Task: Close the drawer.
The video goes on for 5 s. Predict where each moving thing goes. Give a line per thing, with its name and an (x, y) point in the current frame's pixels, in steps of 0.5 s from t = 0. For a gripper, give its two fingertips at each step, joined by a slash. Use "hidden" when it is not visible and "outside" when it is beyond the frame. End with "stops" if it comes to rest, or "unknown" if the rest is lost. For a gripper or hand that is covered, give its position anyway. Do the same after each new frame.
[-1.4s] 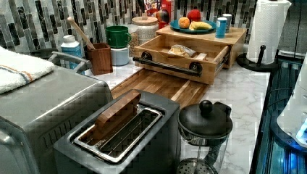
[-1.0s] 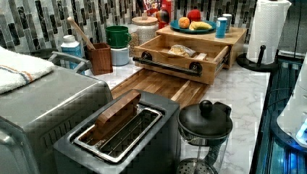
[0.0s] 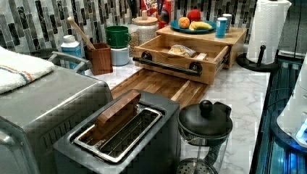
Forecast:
wooden drawer with black handle: (180, 58) (180, 58) (180, 58) (180, 58) (180, 58) (180, 58) (183, 56) (186, 54) (191, 50) (198, 45) (200, 44)
black robot gripper: (135, 17)/(159, 14) (130, 24)/(142, 23) (129, 44)/(131, 44) (139, 67)/(141, 67) (149, 72)/(151, 72) (159, 76)/(161, 76) (162, 75)/(164, 75) (165, 73)/(166, 73) (169, 66)/(170, 66) (179, 57)/(180, 57) (181, 55)/(183, 55)

